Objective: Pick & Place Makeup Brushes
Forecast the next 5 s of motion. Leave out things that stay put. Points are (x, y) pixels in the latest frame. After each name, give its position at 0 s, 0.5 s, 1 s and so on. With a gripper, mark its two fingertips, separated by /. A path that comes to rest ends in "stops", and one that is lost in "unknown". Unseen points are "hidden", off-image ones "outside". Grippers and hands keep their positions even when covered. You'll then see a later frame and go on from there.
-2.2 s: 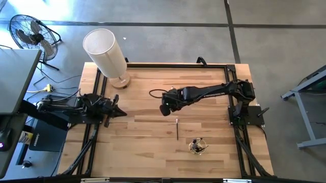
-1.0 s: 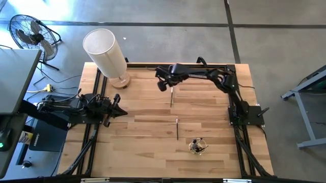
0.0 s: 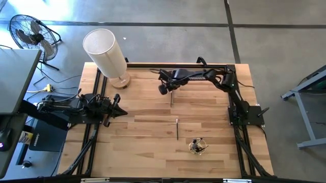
thin black makeup brush: (172, 97) (174, 102) (176, 108) hidden (198, 120) (202, 134) (200, 143) (198, 146) stops
robot's right gripper: (171, 89)/(173, 88) (168, 99)/(168, 99) (163, 103)/(163, 103) (173, 107)/(173, 107) (191, 112)/(191, 111) (203, 129)/(203, 129) (198, 139)/(198, 139) (201, 145)/(201, 141) (185, 118)/(185, 114) (163, 113)/(166, 110) (174, 116)/(178, 115)

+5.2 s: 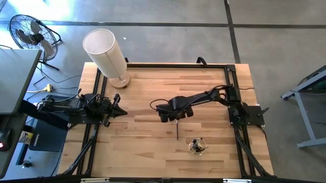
thin black makeup brush: (177, 129) hidden hidden hidden hidden hidden (202, 142) (201, 144) (200, 147) stops
robot's right gripper: (175, 118)/(179, 117) (176, 117)/(179, 116) (176, 117)/(176, 117) (169, 115)/(169, 115) (177, 112)/(177, 112) (201, 127)/(201, 127) (201, 137)/(201, 137) (201, 143)/(201, 142) (204, 134)/(203, 129) (193, 113)/(193, 113) (198, 107)/(198, 107)

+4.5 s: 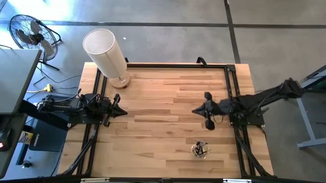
robot's right gripper: (193, 113)/(193, 113) (198, 107)/(198, 107) (207, 110)/(207, 110) (208, 109)/(208, 109) (207, 109)/(207, 109) (207, 108)/(207, 108) (208, 101)/(208, 101) stops

